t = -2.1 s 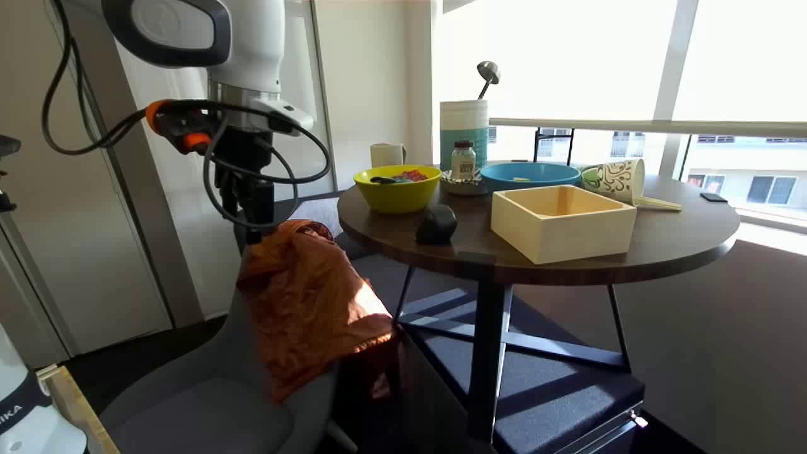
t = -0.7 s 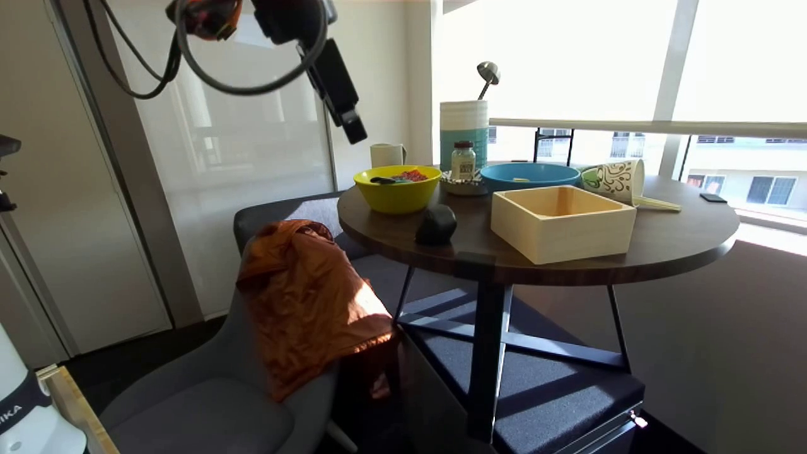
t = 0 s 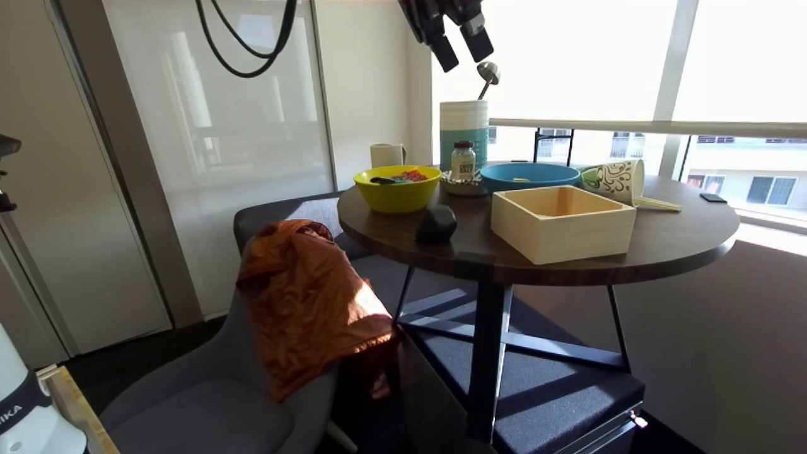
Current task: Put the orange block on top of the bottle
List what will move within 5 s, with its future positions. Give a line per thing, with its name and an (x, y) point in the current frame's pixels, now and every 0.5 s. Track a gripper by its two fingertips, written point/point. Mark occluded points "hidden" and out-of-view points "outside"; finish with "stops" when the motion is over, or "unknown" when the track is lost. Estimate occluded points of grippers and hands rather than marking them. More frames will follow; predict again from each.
gripper: (483, 55)/(453, 67) (509, 65)/(475, 78) (508, 118)/(479, 115) (557, 193)/(529, 175) (562, 192)/(532, 176) (559, 193)/(530, 179) (560, 217)/(532, 201) (552, 230)/(531, 214) (542, 229)/(530, 219) (541, 224)/(540, 224) (545, 217)/(541, 213)

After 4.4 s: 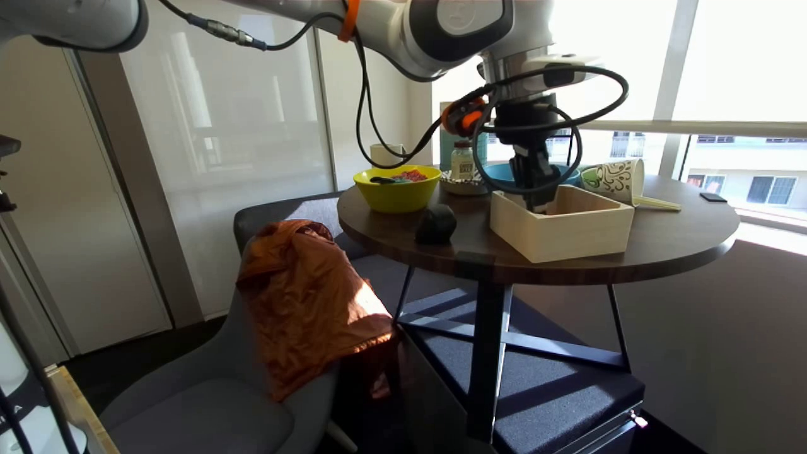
gripper: (540, 226)/(537, 224) (548, 218)/(545, 216) (548, 204)/(540, 191) (533, 206)/(536, 186) (510, 183)/(537, 169) (498, 176)/(537, 162) (518, 179)/(567, 164) (538, 196)/(577, 179) (539, 210)/(574, 193) (549, 232)/(583, 214) (566, 235)/(590, 224)

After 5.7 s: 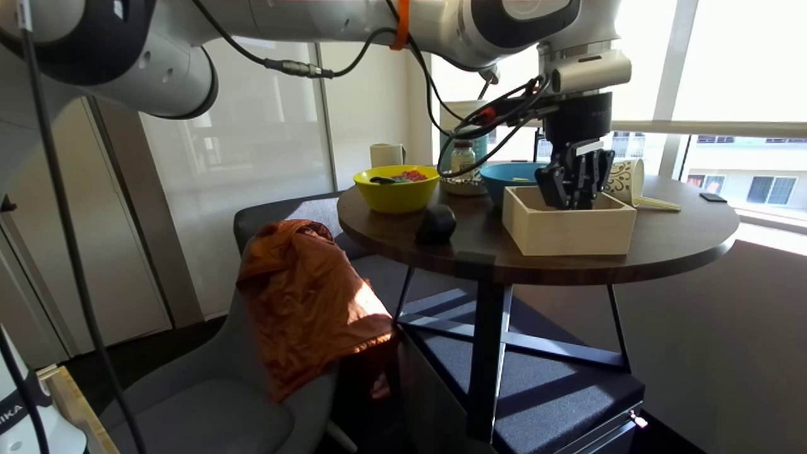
orange block: hidden (584, 168) (544, 118) (492, 99) (474, 96) (442, 89) (441, 108) (451, 123) (456, 128) (460, 130) (461, 132)
gripper: (569, 232)/(583, 225) (579, 178)/(593, 170) (540, 119)/(547, 112) (490, 102)/(493, 96) (480, 100)/(481, 95) (437, 89)/(433, 86) (448, 109)/(442, 107) (454, 126)/(448, 124) (463, 127)/(457, 125) stops

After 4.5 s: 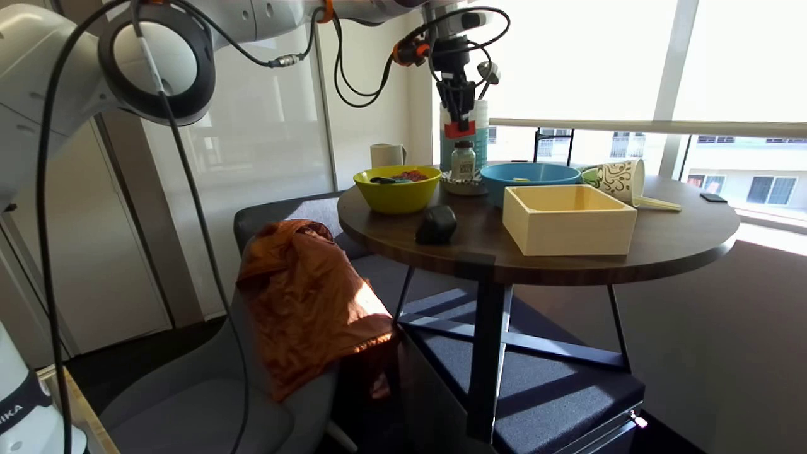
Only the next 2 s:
gripper: (464, 130)/(458, 128) (465, 133)/(459, 130) (467, 134)/(462, 132) (470, 133)/(461, 129) (473, 108)/(459, 103)

